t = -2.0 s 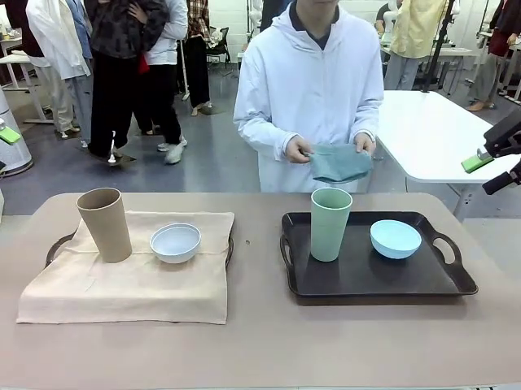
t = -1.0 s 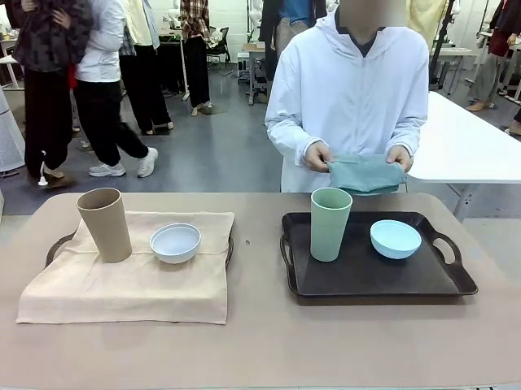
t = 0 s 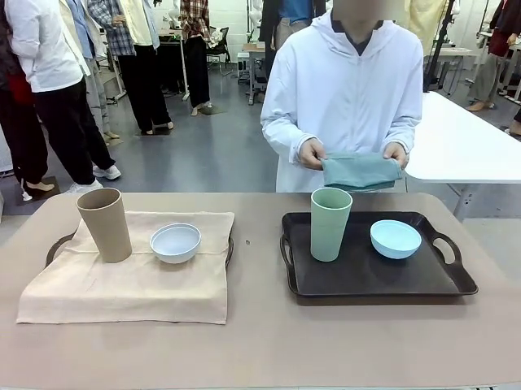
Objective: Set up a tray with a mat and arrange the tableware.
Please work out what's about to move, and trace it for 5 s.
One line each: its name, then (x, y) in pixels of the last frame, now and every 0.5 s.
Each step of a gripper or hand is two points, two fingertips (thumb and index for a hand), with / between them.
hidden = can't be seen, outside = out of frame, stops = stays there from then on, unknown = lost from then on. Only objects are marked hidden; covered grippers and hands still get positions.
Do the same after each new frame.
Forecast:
teal cloth mat: (361, 171) (353, 164) (356, 162) (343, 165) (333, 167) (332, 168) (334, 168) (340, 165) (341, 159) (341, 153) (341, 148)
hand on the left: (324, 157)/(326, 163) (319, 153)/(321, 159) (329, 144)/(333, 152) (337, 132)/(340, 144) (338, 125)/(341, 138) (336, 128)/(338, 139) (326, 130)/(332, 138) (309, 128)/(315, 137) (301, 117)/(307, 125) (293, 106)/(298, 113) (292, 97)/(296, 104)
hand on the right: (386, 157)/(392, 162) (373, 144)/(381, 148) (358, 134)/(366, 138) (345, 127)/(352, 133) (345, 130)/(351, 137) (343, 132)/(350, 138) (350, 133)/(357, 137) (374, 134)/(380, 138) (385, 131)/(390, 137) (397, 128)/(400, 135) (400, 123)/(402, 131)
robot's left gripper: outside outside outside outside (98, 150)/(75, 157) (170, 184)/(153, 173) (201, 193)/(185, 180) (198, 193)/(183, 179) (247, 189)/(238, 169) (287, 207)/(282, 186) (291, 213)/(288, 195)
robot's right gripper: outside outside outside outside (503, 179)/(473, 166) (475, 225)/(444, 213) (464, 235)/(435, 222) (463, 235)/(434, 222) (444, 245)/(416, 233) (432, 248)/(406, 238) (428, 250)/(402, 241)

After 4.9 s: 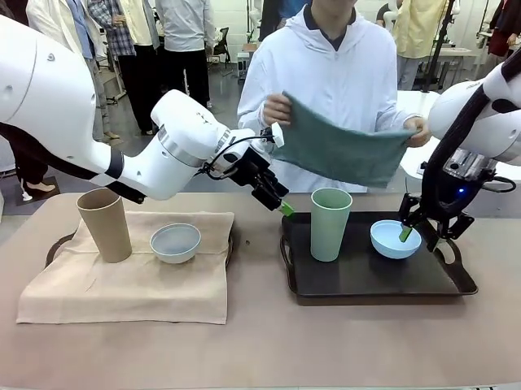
green cup: (330, 224) (330, 224) (330, 224) (330, 224) (330, 224) (330, 224) (330, 224) (330, 223) (331, 223) (331, 215) (332, 186)
light blue bowl: (396, 239) (396, 239) (396, 239) (396, 239) (396, 239) (396, 239) (396, 239) (395, 239) (392, 238) (393, 234) (412, 211)
teal cloth mat: (342, 148) (339, 150) (335, 153) (346, 144) (346, 149) (340, 160) (340, 161) (340, 161) (343, 156) (346, 143) (345, 116)
hand on the left: (287, 97)/(291, 104) (315, 93)/(316, 102) (344, 89)/(341, 100) (327, 95)/(328, 102) (326, 97)/(328, 102) (334, 97)/(336, 101) (338, 99)/(338, 104) (339, 102)/(337, 110) (312, 102)/(314, 108) (282, 90)/(287, 94) (272, 48)/(277, 53)
hand on the right: (406, 126)/(409, 134) (377, 112)/(377, 117) (348, 98)/(345, 101) (377, 95)/(373, 98) (370, 94)/(365, 98) (344, 96)/(341, 100) (346, 97)/(342, 102) (352, 102)/(348, 106) (384, 102)/(380, 106) (419, 90)/(415, 94) (431, 53)/(426, 58)
robot's left gripper: (291, 213)/(288, 195) (294, 214)/(290, 195) (303, 222)/(300, 200) (317, 236)/(314, 213) (319, 239)/(316, 218) (329, 243)/(325, 221) (329, 246)/(326, 225) (333, 243)/(331, 232) (334, 244)/(332, 231) (333, 245)/(330, 227) (331, 211)/(326, 191)
robot's right gripper: (428, 250)/(402, 241) (428, 250)/(402, 241) (431, 242)/(405, 234) (428, 249)/(402, 241) (423, 253)/(397, 246) (420, 252)/(395, 246) (423, 247)/(398, 242) (414, 247)/(401, 244) (408, 245)/(406, 245) (409, 244)/(407, 244) (432, 216)/(430, 216)

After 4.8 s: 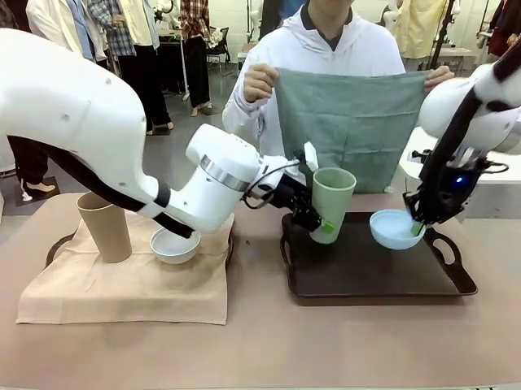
green cup: (331, 205) (344, 166) (359, 152) (357, 154) (357, 154) (357, 154) (357, 154) (357, 154) (356, 154) (355, 159) (348, 183)
light blue bowl: (397, 229) (427, 195) (436, 184) (436, 184) (436, 184) (436, 184) (436, 184) (436, 184) (436, 184) (433, 187) (423, 207)
teal cloth mat: (346, 128) (343, 118) (346, 153) (359, 202) (374, 239) (379, 268) stops
hand on the left: (274, 71)/(279, 76) (269, 48)/(274, 53) (272, 103)/(277, 109) (286, 183)/(290, 191) (301, 238)/(301, 253) (297, 250)/(295, 269) (283, 216)/(277, 228) (289, 204)/(279, 218) (291, 190)/(286, 195) (274, 191)/(270, 197) outside
hand on the right: (430, 73)/(425, 79) (432, 51)/(426, 55) (435, 97)/(433, 104) (461, 171)/(464, 182) (487, 230)/(497, 245) (472, 249)/(484, 271) (437, 217)/(446, 229) (399, 202)/(412, 205) (366, 187)/(378, 192) (366, 189)/(371, 195) (364, 191)/(367, 198)
robot's left gripper: (332, 229)/(328, 209) (342, 190)/(335, 168) (357, 183)/(347, 161) (356, 183)/(346, 162) (356, 183)/(346, 162) (356, 183)/(346, 162) (356, 183)/(346, 162) (356, 183)/(346, 162) (356, 183)/(346, 162) (356, 184)/(346, 163) (350, 209)/(342, 189)
robot's right gripper: (417, 234)/(415, 234) (453, 195)/(451, 195) (456, 191)/(454, 191) (457, 191)/(454, 191) (457, 191)/(454, 190) (457, 191)/(454, 190) (457, 191)/(454, 190) (457, 191)/(454, 190) (457, 191)/(454, 190) (456, 191)/(454, 191) (441, 213)/(439, 213)

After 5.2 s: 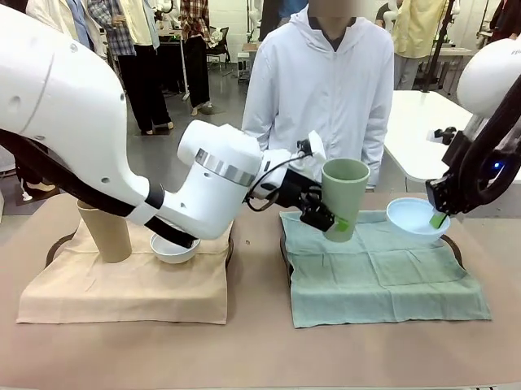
green cup: (343, 198) (340, 216) (341, 218) (340, 219) (343, 226) stops
light blue bowl: (418, 220) (408, 242) (408, 241) (403, 247) (399, 250) (397, 256) stops
hand on the right: (362, 192)/(366, 198) outside outside outside (344, 192)/(348, 199) stops
robot's left gripper: (347, 225)/(341, 204) (343, 242)/(338, 219) (343, 244)/(338, 221) (343, 244)/(338, 221) (345, 251)/(340, 229) (345, 256)/(340, 231) (340, 257)/(332, 234) (309, 253)/(297, 231) (239, 230)/(220, 209) (273, 204)/(241, 186) (278, 204)/(245, 186)
robot's right gripper: (437, 226)/(434, 225) (426, 247)/(424, 247) (426, 246)/(424, 246) (422, 252)/(420, 252) (417, 254)/(415, 254) (421, 258)/(406, 257) (433, 244)/(404, 242) (454, 231)/(422, 228) (482, 208)/(444, 208) (496, 200)/(456, 199) (496, 200)/(456, 200)

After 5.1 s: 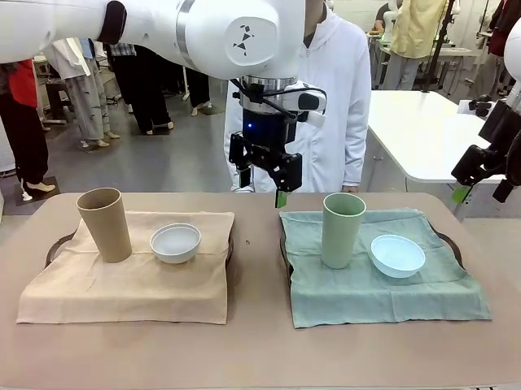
robot's left gripper: (278, 205)/(246, 186) (278, 205)/(245, 186) (278, 205)/(246, 187) (249, 183)/(215, 173) (172, 143)/(142, 151) (94, 153)/(76, 175) (16, 154)/(9, 186) (29, 157)/(21, 188) outside outside outside
robot's right gripper: (496, 200)/(456, 200) (496, 200)/(456, 200) (496, 200)/(456, 200) (503, 211)/(463, 209) (513, 214)/(479, 198) outside outside outside/(516, 191) outside outside outside

